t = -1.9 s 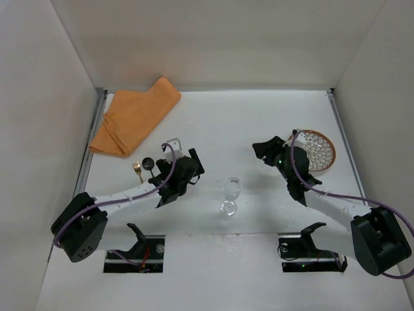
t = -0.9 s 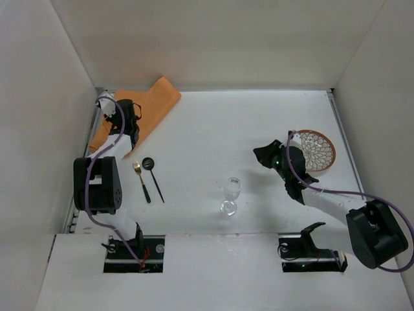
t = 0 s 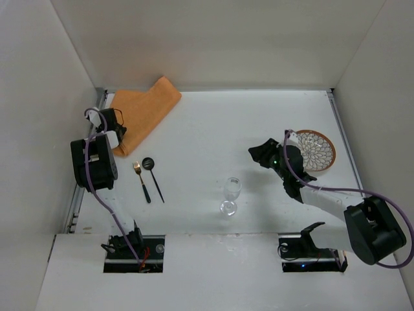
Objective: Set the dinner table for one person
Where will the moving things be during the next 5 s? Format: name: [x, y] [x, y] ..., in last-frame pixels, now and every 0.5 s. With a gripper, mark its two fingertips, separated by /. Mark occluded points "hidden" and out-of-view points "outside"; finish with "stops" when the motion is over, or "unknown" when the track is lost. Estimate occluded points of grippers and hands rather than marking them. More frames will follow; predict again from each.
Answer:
orange cloth placemat: [135, 117] [165, 109] [189, 122] [207, 131] [211, 133] [211, 133] [211, 133] [219, 135] [220, 133] [210, 125] [208, 124]
robot's left gripper: [118, 134]/[121, 131] [172, 107]/[174, 106] [218, 122]/[220, 122] [237, 144]/[240, 144] [236, 151]/[240, 152] [184, 123]/[194, 117] [175, 121]/[180, 119] [179, 120]/[180, 119] [172, 114]/[173, 113] [161, 102]/[163, 100] [164, 109]/[166, 108]
robot's right gripper: [250, 149]/[255, 151] [249, 149]/[255, 152] [253, 146]/[259, 149] [252, 146]/[264, 153] [244, 140]/[255, 149] [243, 140]/[247, 145] [250, 140]/[250, 141] [264, 146]/[265, 146] [258, 165]/[261, 167] [260, 149]/[261, 150] [257, 149]/[267, 157]

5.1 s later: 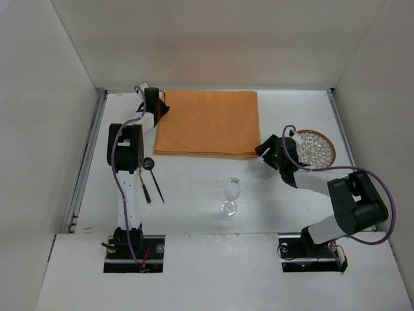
orange cloth placemat: [208, 124] [208, 124] [218, 127] stops
patterned plate with brown rim: [311, 150] [311, 150] [311, 150] [311, 150] [311, 150] [310, 148] [290, 139] [242, 120] [218, 115] [216, 118] [215, 120]
robot's left gripper: [165, 109]/[166, 108] [166, 110]/[167, 109] [172, 115]/[175, 112] [177, 116]/[180, 113] [188, 156]/[192, 155] [190, 162]/[196, 160] [184, 161]/[194, 158] [181, 159]/[191, 156] stops
robot's right gripper: [256, 148]/[266, 156] [257, 149]/[257, 150] [268, 150]/[274, 158] [301, 140]/[301, 140] [325, 154]/[332, 169] [317, 162]/[319, 168] [318, 158]/[318, 158] [252, 117]/[252, 117] [234, 121]/[234, 121] [230, 122]/[237, 129] [260, 118]/[260, 118]

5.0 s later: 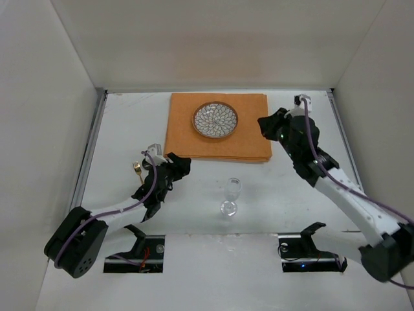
clear stemmed glass: [231, 195] [231, 195] [231, 195] [231, 195] [232, 193] [236, 186] [250, 148] [255, 105] [252, 94] [253, 92] [254, 91]
robot's right gripper: [259, 119]/[259, 119] [247, 165]/[256, 161] [236, 176]/[245, 170] [236, 182]/[244, 177] [233, 183]/[236, 181] [242, 176]/[243, 175] [265, 134]/[266, 134] [267, 89]/[268, 89] [263, 79]/[263, 79] [259, 80]/[264, 80] [255, 75]/[268, 74]

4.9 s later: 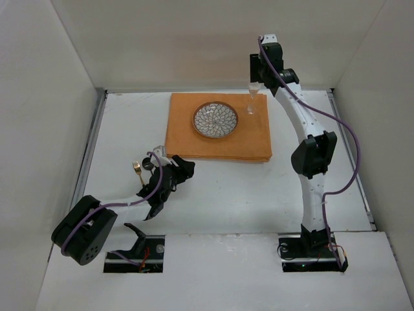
black spoon: [153, 177] [153, 177] [153, 177] [153, 177] [153, 177] [153, 177] [168, 169] [229, 136] [246, 129] stops
robot's left gripper: [183, 166]/[193, 162] [182, 165]/[192, 161] [176, 158]/[178, 157] [152, 166]/[161, 162] [150, 171]/[157, 168] [151, 175]/[155, 173] [157, 169]/[159, 168] [234, 125]/[235, 125] [249, 124]/[251, 124] [249, 123]/[251, 123] [248, 127]/[251, 127]
robot's right gripper: [255, 75]/[268, 74] [255, 67]/[269, 67] [269, 97]/[269, 97] [249, 151]/[249, 151] [245, 154]/[246, 154] [244, 154]/[245, 154] [250, 149]/[255, 150] [267, 147]/[274, 152] [272, 147]/[278, 151] stops

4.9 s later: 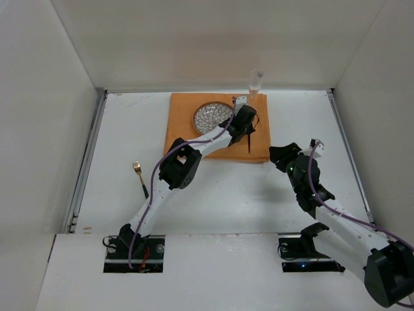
gold fork with dark handle: [142, 182] [142, 182] [142, 182] [142, 182] [142, 182] [141, 182] [145, 176] [166, 149] [182, 130] stops
robot's left gripper: [248, 127]/[250, 127] [247, 127]/[252, 127] [223, 119]/[234, 117] [146, 171]/[157, 166] [139, 191]/[147, 186] [141, 193]/[146, 188] [144, 188]/[146, 186] [169, 151]/[172, 150] [183, 135]/[186, 135] [180, 136]/[185, 136] [166, 134]/[188, 131]
robot's right gripper: [271, 147]/[277, 152] [271, 147]/[277, 152] [270, 150]/[273, 152] [266, 151]/[271, 154] [264, 152]/[269, 155] [263, 152]/[268, 154] [263, 152]/[268, 154] [263, 152]/[268, 154] [263, 152]/[268, 154] [262, 152]/[267, 155] [263, 153]/[264, 154]

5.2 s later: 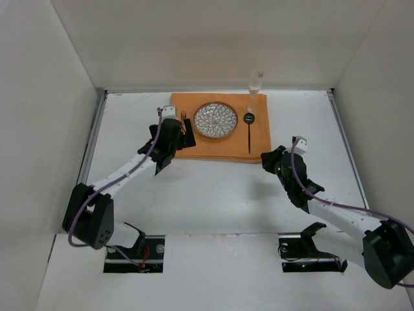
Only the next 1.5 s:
robot's left gripper: [167, 140]/[190, 136] [165, 178]/[187, 171] [172, 184]/[193, 177] [169, 184]/[190, 176]

